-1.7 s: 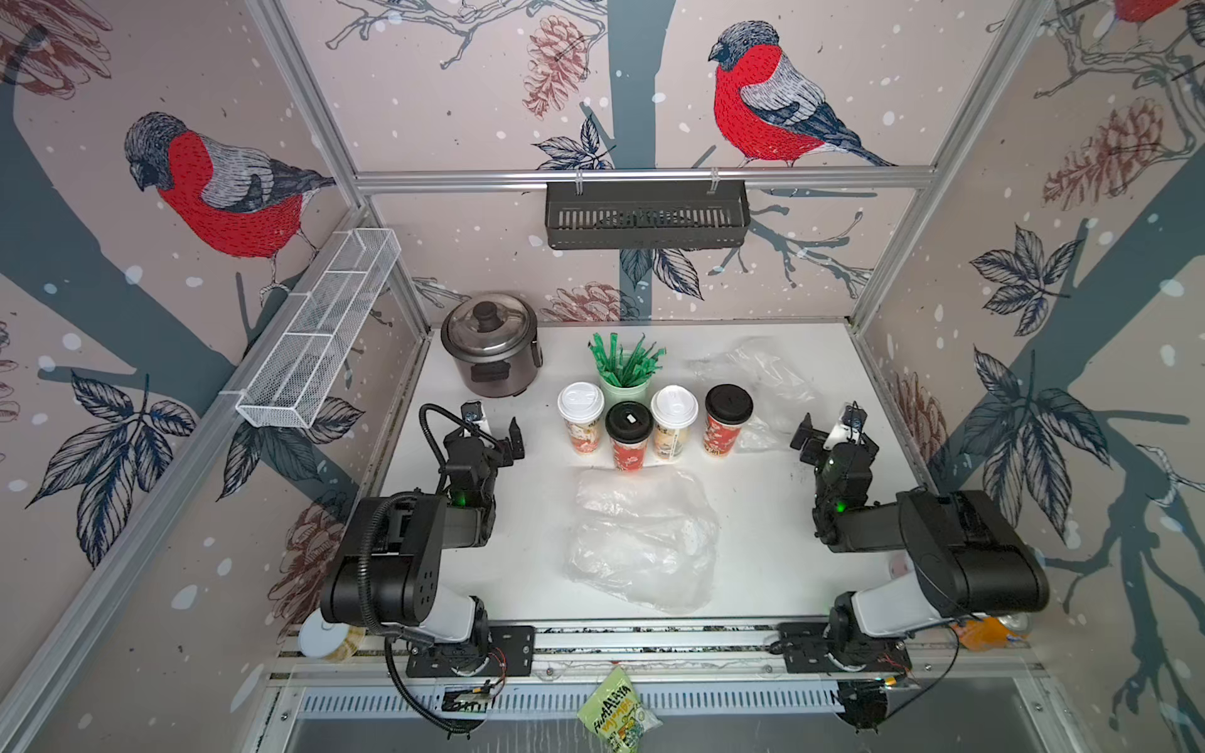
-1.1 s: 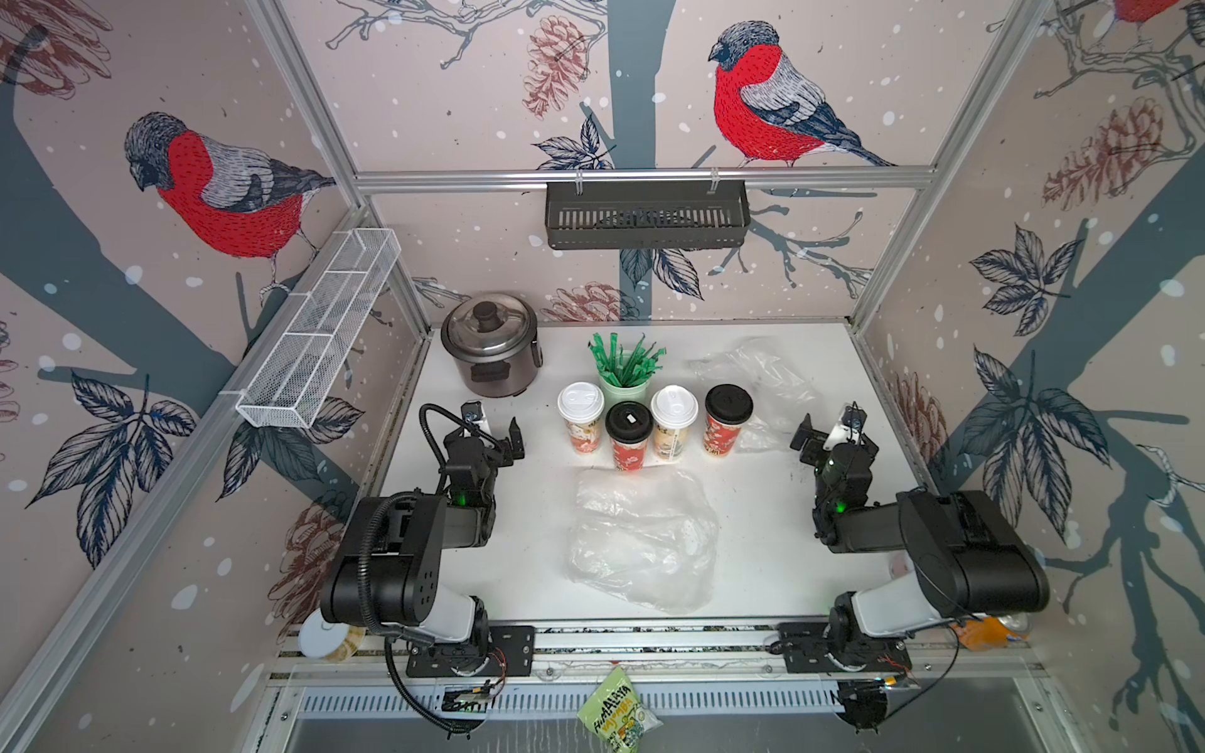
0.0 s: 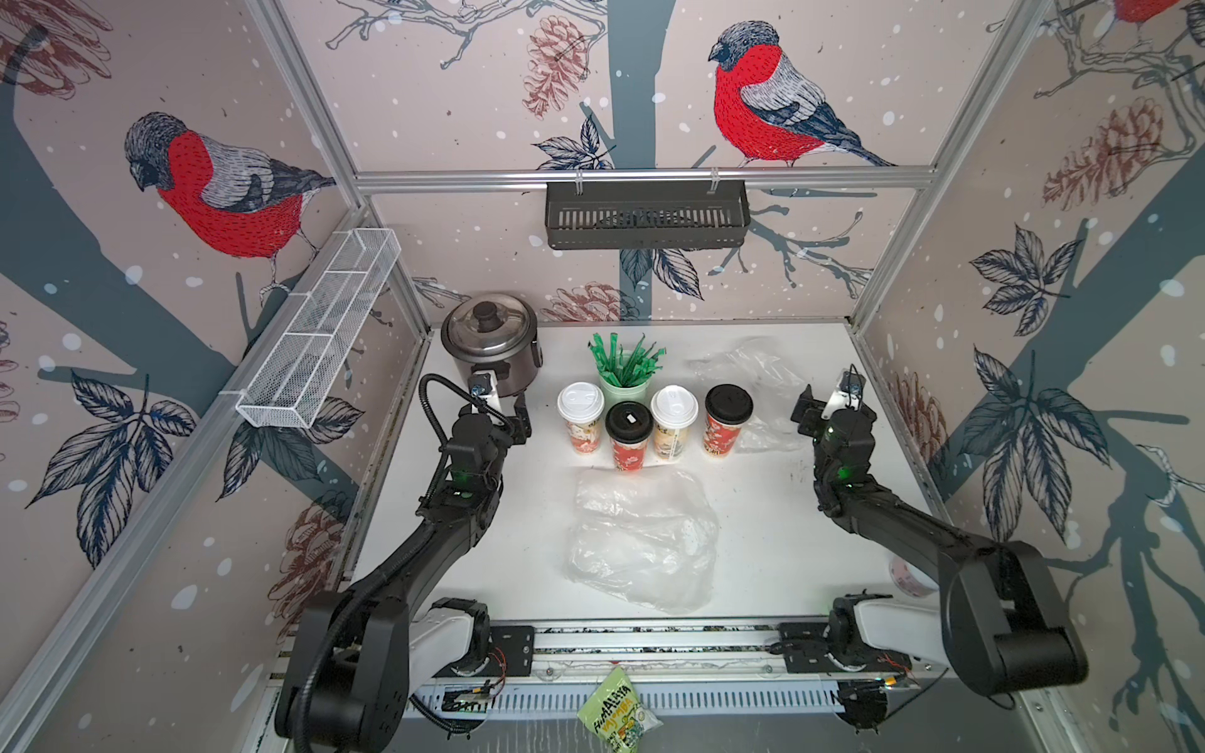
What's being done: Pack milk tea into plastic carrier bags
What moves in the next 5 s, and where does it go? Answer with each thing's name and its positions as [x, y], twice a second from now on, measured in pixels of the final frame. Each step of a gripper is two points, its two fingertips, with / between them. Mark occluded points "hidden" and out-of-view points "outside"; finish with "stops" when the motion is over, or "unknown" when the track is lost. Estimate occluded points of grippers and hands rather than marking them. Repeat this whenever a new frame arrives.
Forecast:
robot's left gripper: [487, 395]/[523, 393] [556, 418]/[590, 425] [646, 489]/[677, 504] [703, 530]/[729, 545] [701, 544]/[720, 555] [708, 543]/[718, 549] [707, 542]/[722, 550] [709, 548]/[721, 554] [715, 546]/[717, 547] [719, 532]/[721, 533] [691, 510]/[693, 510]
robot's right gripper: [809, 388]/[854, 399] [777, 392]/[824, 401] [786, 384]/[838, 398] [806, 387]/[858, 404] [814, 394]/[865, 413] [814, 395]/[865, 414] [812, 396]/[863, 415] [812, 397]/[862, 416] [812, 397]/[862, 415] [799, 398]/[848, 412] [757, 390]/[808, 393]

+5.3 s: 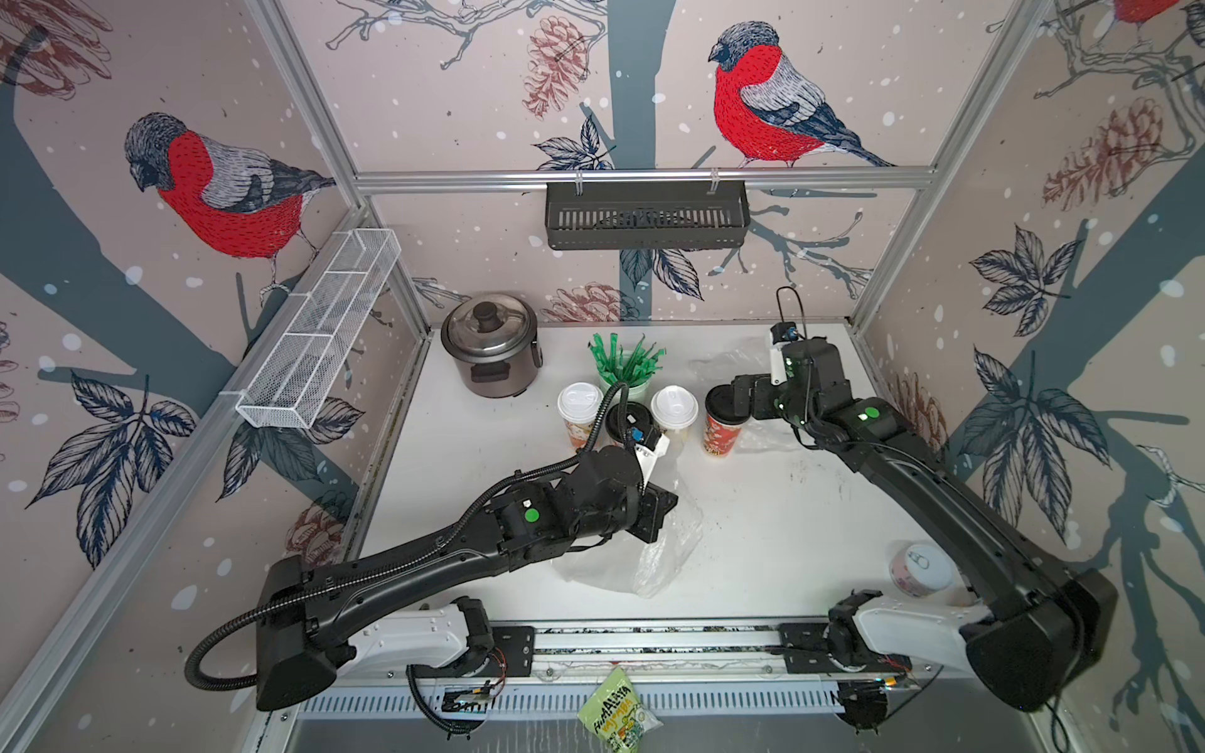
clear plastic carrier bag: [635, 531] [633, 527] [632, 523] [631, 521] [633, 518] [638, 514] [651, 508] [651, 504] stops
red cup with black lid: [725, 418] [725, 418] [725, 418] [725, 418] [726, 413] [729, 405] [738, 389] [709, 407] [707, 445] [707, 465] [693, 473]
robot's left gripper: [675, 499]/[677, 500] [663, 491]/[664, 492] [660, 487]/[662, 487] [656, 487]/[658, 488] [654, 486]/[656, 487] [657, 475]/[659, 476] [657, 466]/[659, 466] [656, 458]/[658, 459] [652, 454]/[654, 454] [646, 453]/[648, 453] [643, 453]/[644, 453]
robot's right gripper: [733, 385]/[784, 381] [712, 396]/[760, 387] [703, 399]/[747, 389] [702, 404]/[743, 394] [707, 404]/[741, 396] [720, 392]/[756, 384] [744, 376]/[783, 367] [721, 400]/[756, 383] [721, 434]/[757, 419] [721, 453]/[754, 440] [705, 464]/[736, 452]

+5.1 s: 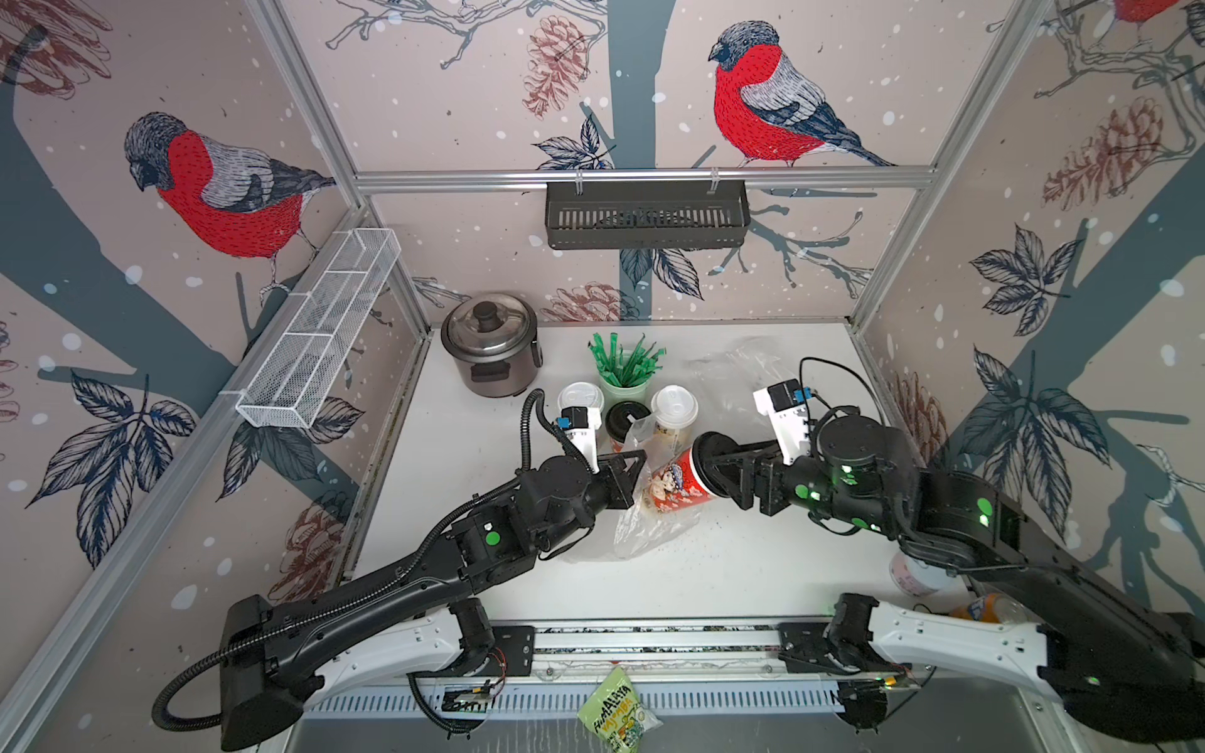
red cup with black lid: [691, 474] [691, 478] [691, 486] [688, 486] [687, 486] [688, 485] [692, 481] [686, 490] [672, 497] [653, 514] [644, 535]
robot's right gripper: [706, 463]/[737, 451] [710, 468]/[737, 458] [707, 477]/[735, 468] [705, 475]/[732, 466] [705, 475]/[732, 466] [705, 474]/[733, 466] [715, 469]/[741, 461] [709, 477]/[732, 469] [693, 482]/[715, 476] [653, 509]/[680, 497] [642, 518]/[677, 503]

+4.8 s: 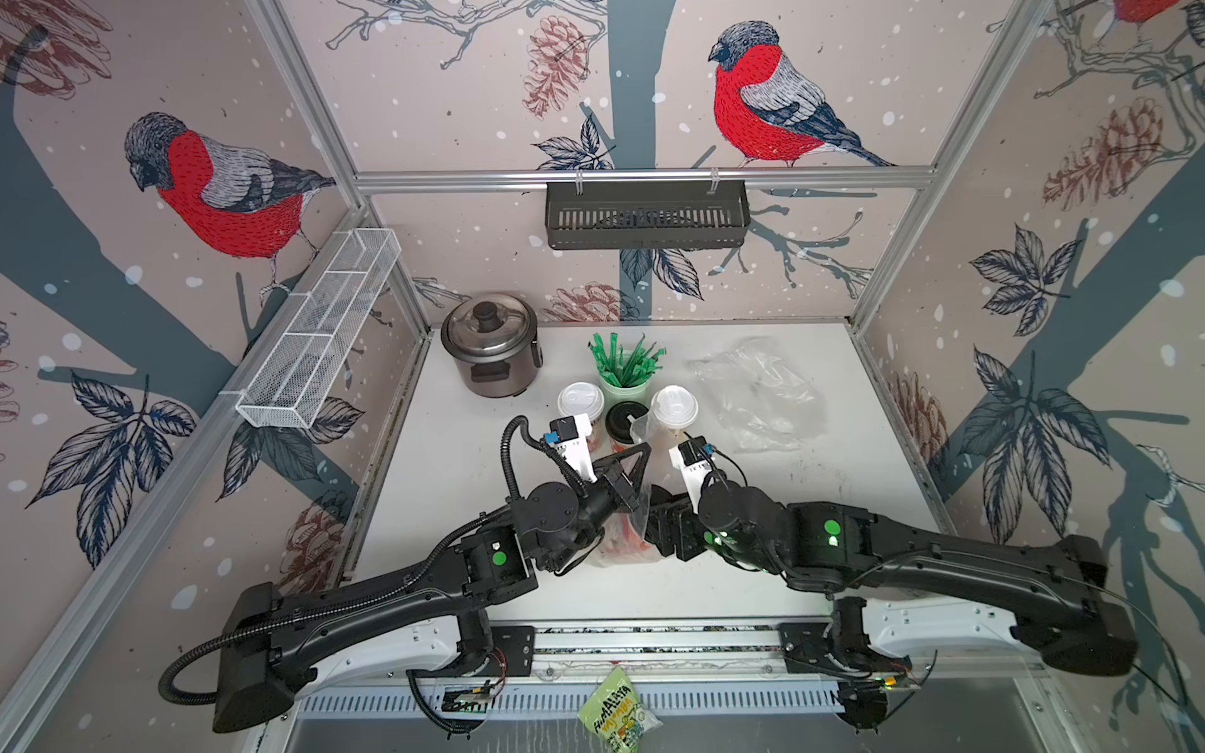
clear plastic carrier bag: [631, 506] [646, 508] stops
robot's left gripper: [647, 446]/[648, 446] [631, 454]/[632, 454] [622, 470]/[623, 470] [619, 470]/[620, 469] [613, 473]/[614, 473] stops
robot's right gripper: [639, 514]/[672, 501] [643, 544]/[679, 521] [630, 548]/[672, 518] [650, 501]/[699, 473] [684, 414]/[733, 403] [659, 403]/[702, 390] [655, 408]/[692, 395] [656, 410]/[687, 398] [671, 393]/[704, 382] [702, 371]/[737, 359] [674, 419]/[706, 400]

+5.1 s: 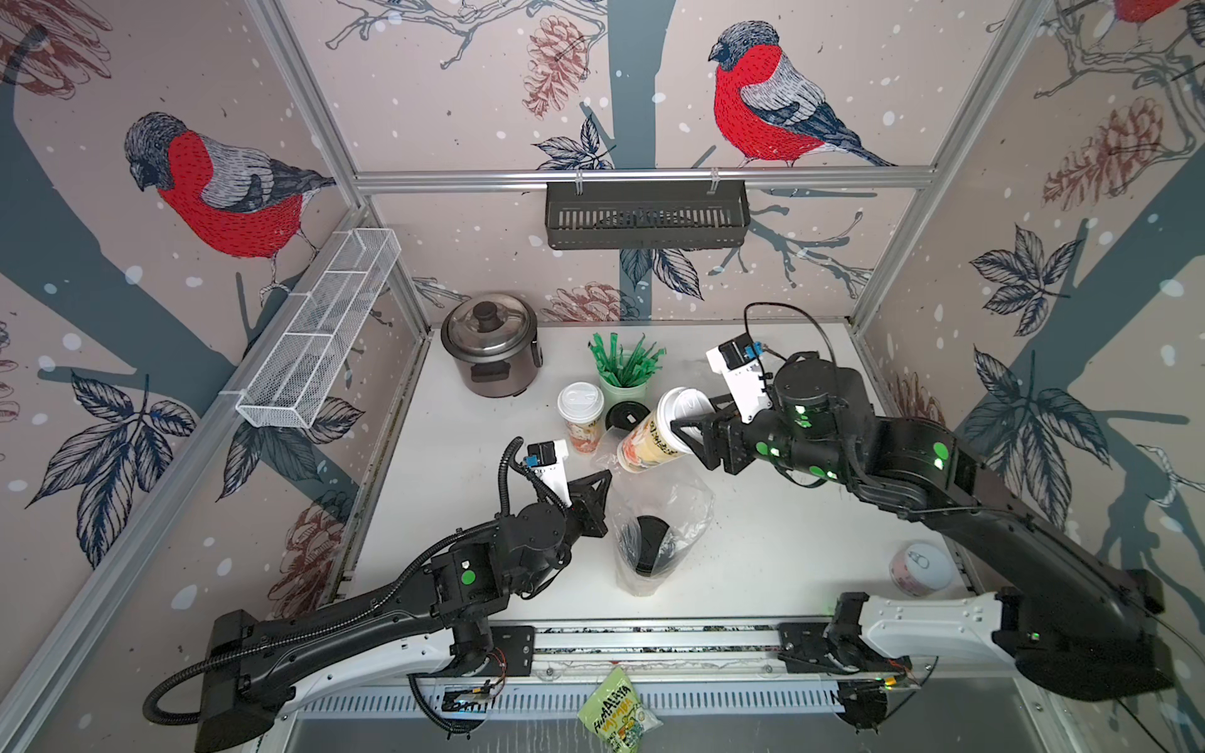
cream cup with white lid: [663, 431] [659, 441] [652, 450] [643, 469] [638, 480] stops
robot's right gripper: [674, 425]/[706, 406] [666, 441]/[698, 423] [644, 445]/[677, 425] [629, 465]/[660, 443] [621, 475]/[653, 453] [624, 451]/[670, 423] [660, 382]/[689, 372] [616, 361]/[639, 351] [607, 374]/[630, 363] [613, 377]/[625, 372] [616, 370]/[619, 369]

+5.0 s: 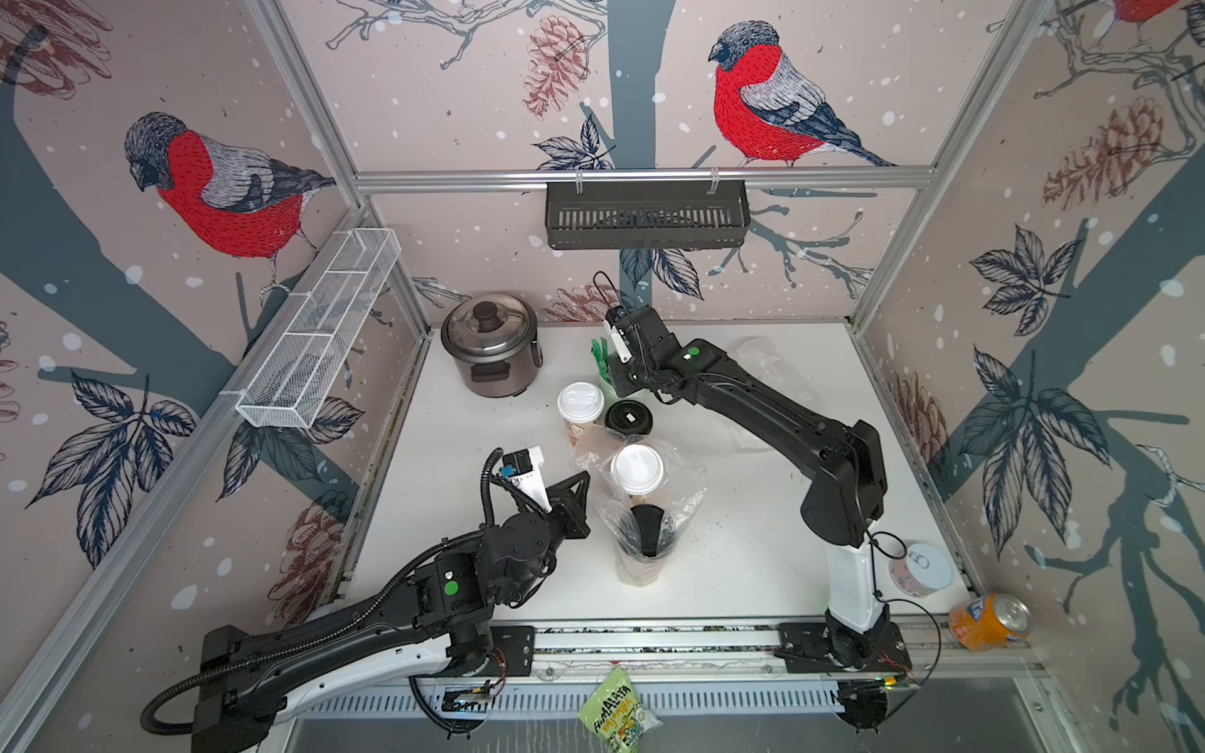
green wrapped straw: hidden hidden [637, 381] [642, 413] [635, 441] [638, 448] [639, 455] [628, 453] [625, 456] hidden hidden
robot's right gripper: [616, 370]/[619, 369] [620, 356]/[621, 355] [650, 362]/[652, 361] [660, 412]/[662, 410] [637, 445]/[638, 443] [656, 443]/[657, 441] [651, 457]/[652, 455] [640, 443]/[641, 441] [644, 430]/[646, 428] [647, 442]/[649, 440] [633, 429]/[655, 414]

